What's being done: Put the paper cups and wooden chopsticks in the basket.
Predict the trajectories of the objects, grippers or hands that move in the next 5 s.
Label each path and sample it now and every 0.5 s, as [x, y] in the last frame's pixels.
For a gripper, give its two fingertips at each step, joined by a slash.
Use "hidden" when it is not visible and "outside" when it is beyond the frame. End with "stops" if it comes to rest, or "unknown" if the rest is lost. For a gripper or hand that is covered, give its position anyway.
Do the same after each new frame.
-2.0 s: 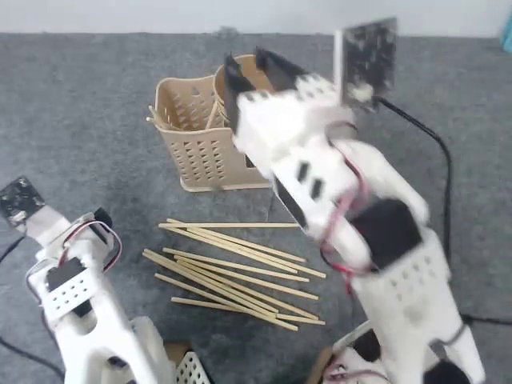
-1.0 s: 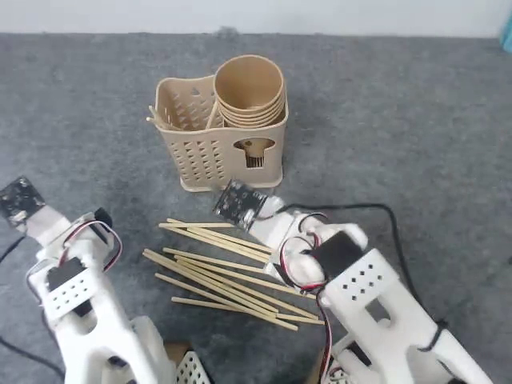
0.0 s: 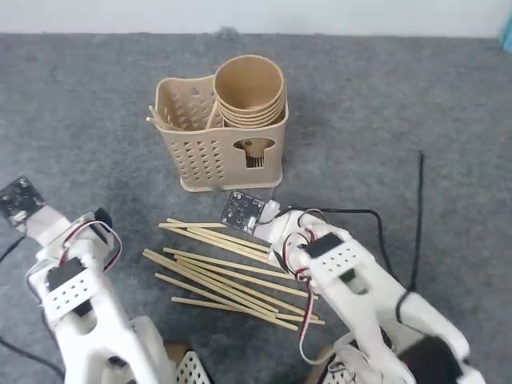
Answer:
wooden chopstick: [229, 226] [237, 217] [243, 227] [278, 249] [328, 247] [336, 246] [335, 246] [334, 246] [333, 246] [332, 245] [330, 242]
right gripper: [277, 235]/[288, 221] [281, 237]/[287, 229] [291, 250]/[295, 245] [331, 273]/[335, 267] [368, 281]/[373, 276] [356, 269]/[375, 256] [335, 253]/[355, 238] [313, 237]/[331, 223] [295, 223]/[310, 210] [292, 218]/[301, 210] [288, 212]/[294, 207]

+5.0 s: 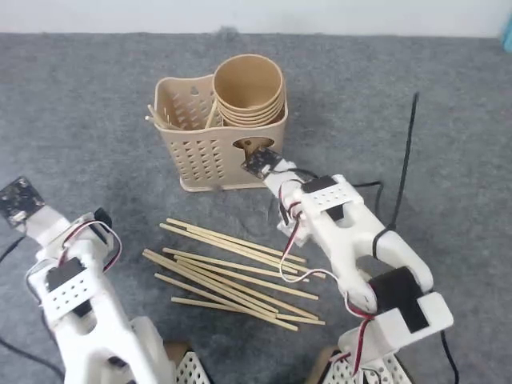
wooden chopstick: [330, 242] [305, 243] [255, 129] [189, 41] [178, 62] [181, 110] stops
wooden chopstick: [229, 248] [229, 248] [229, 248] [229, 248] [229, 248] [229, 248] [229, 248] [229, 248] [228, 249] [228, 272] [228, 278]
wooden chopstick: [236, 265] [236, 265] [236, 265] [236, 265] [236, 265] [236, 265] [236, 265] [236, 265] [236, 265] [192, 288] [161, 270]
wooden chopstick: [246, 278] [246, 278] [246, 278] [246, 278] [246, 278] [246, 278] [246, 278] [246, 278] [246, 278] [207, 310] [224, 319]
wooden chopstick: [247, 290] [247, 290] [247, 290] [247, 290] [247, 290] [247, 290] [247, 290] [247, 290] [247, 290] [205, 318] [198, 324]
wooden chopstick: [211, 281] [211, 281] [211, 281] [211, 281] [211, 281] [211, 281] [211, 281] [211, 281] [211, 281] [202, 292] [199, 294]
wooden chopstick: [209, 285] [209, 285] [209, 285] [209, 285] [209, 285] [209, 285] [209, 285] [209, 285] [209, 285] [183, 312] [176, 318]
wooden chopstick: [226, 302] [226, 302] [226, 302] [226, 302] [226, 302] [226, 302] [226, 302] [226, 302] [226, 302] [186, 337] [176, 346]
wooden chopstick: [248, 311] [248, 311] [248, 311] [248, 311] [248, 311] [248, 311] [248, 311] [248, 311] [248, 311] [237, 338] [235, 344]
left gripper: [96, 214]/[102, 210] [96, 214]/[102, 210] [96, 214]/[102, 210] [96, 214]/[102, 210] [96, 214]/[102, 210] [96, 214]/[102, 210] [120, 224]/[141, 213] [147, 239]/[182, 229] [154, 236]/[186, 219] [151, 233]/[164, 226] [123, 215]/[131, 211]
right gripper: [288, 212]/[294, 207] [272, 210]/[278, 206] [238, 86]/[248, 83] [182, 14]/[192, 14] [190, 30]/[208, 26] [213, 67]/[242, 58] [304, 212]/[328, 203] [343, 255]/[365, 249] [348, 272]/[369, 266] stops

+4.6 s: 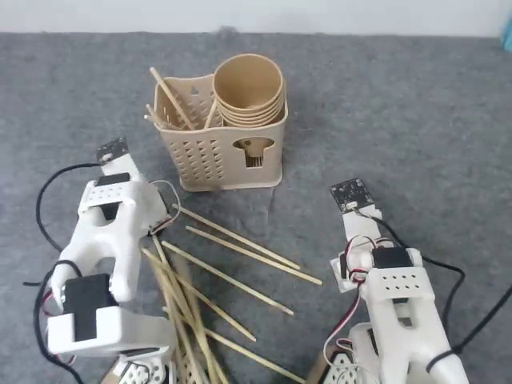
wooden chopstick: [181, 294] [156, 264] [126, 225] [72, 155] [58, 70] [134, 30] [169, 90] [174, 106] stops
wooden chopstick: [198, 318] [230, 319] [250, 320] stops
left gripper: [150, 233]/[159, 229] [116, 211]/[124, 207] [82, 181]/[89, 176] [62, 155]/[68, 150] outside [102, 2]/[114, 1] [124, 6]/[158, 3] [77, 57]/[130, 54] [47, 179]/[56, 170] [71, 207]/[79, 201] [75, 211]/[83, 206]
right gripper: [347, 274]/[368, 268] [347, 274]/[368, 268] [347, 274]/[368, 268] [347, 274]/[368, 268] [347, 274]/[368, 268] [347, 274]/[368, 268] [347, 274]/[368, 268] [347, 273]/[368, 267] [333, 268]/[355, 263] [275, 262]/[297, 256] [245, 268]/[265, 263]

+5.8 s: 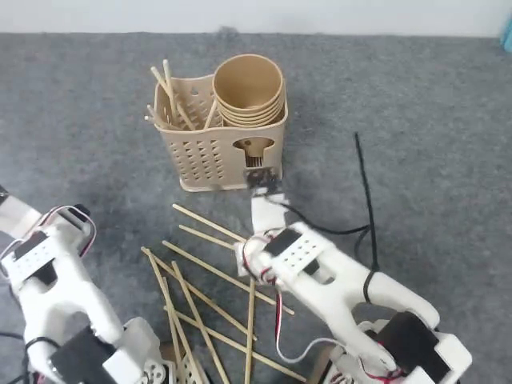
wooden chopstick: [250, 322] [243, 224] [196, 86] [190, 65] [199, 115] [199, 127] stops
right gripper: [250, 266]/[257, 265] [236, 171]/[245, 169] [194, 46]/[204, 45] [180, 17]/[189, 15] [194, 44]/[225, 36] [224, 158]/[254, 149] [214, 212]/[242, 202] [194, 245]/[220, 235] [174, 278]/[198, 268] [176, 286]/[199, 274] [167, 285]/[192, 272]

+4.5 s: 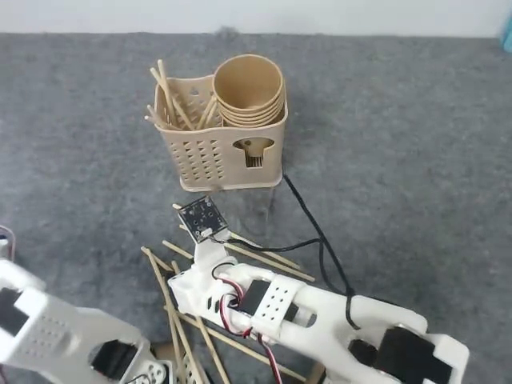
wooden chopstick: [201, 323] [201, 323] [202, 323] [207, 323] [213, 323] [218, 322] [202, 179] [203, 32] [191, 71] [179, 111] [171, 134]
left gripper: outside outside outside outside outside outside [44, 224]/[51, 220] [51, 221]/[58, 217] [43, 225]/[50, 221] [35, 229]/[42, 225] [30, 232]/[38, 228]
right gripper: [176, 286]/[199, 274] [167, 285]/[192, 272] [178, 282]/[186, 277] [178, 282]/[185, 277] [178, 282]/[185, 277] [176, 279]/[183, 274] [186, 142]/[194, 137] [190, 0]/[200, 0] [197, 57]/[213, 55] [204, 113]/[226, 110] [203, 166]/[229, 161]

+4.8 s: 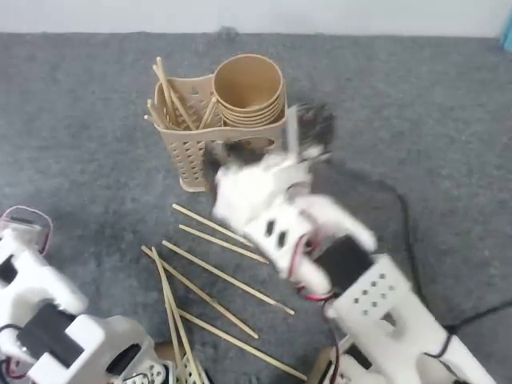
wooden chopstick: [177, 314] [177, 314] [177, 314] [177, 314] [177, 314] [177, 314] [177, 314] [182, 315] [191, 316] [215, 300] [250, 273]
wooden chopstick: [176, 346] [176, 346] [176, 346] [176, 346] [176, 346] [176, 346] [176, 346] [183, 343] [194, 338] [205, 274] [215, 170]
right gripper: [208, 147]/[234, 142] [195, 195]/[221, 189] [183, 243]/[207, 235] [170, 291]/[194, 281] [172, 308]/[192, 292] [162, 302]/[182, 288] [161, 302]/[178, 290] [164, 299]/[176, 290] [167, 294]/[176, 288] [177, 230]/[185, 225] [192, 126]/[202, 121]

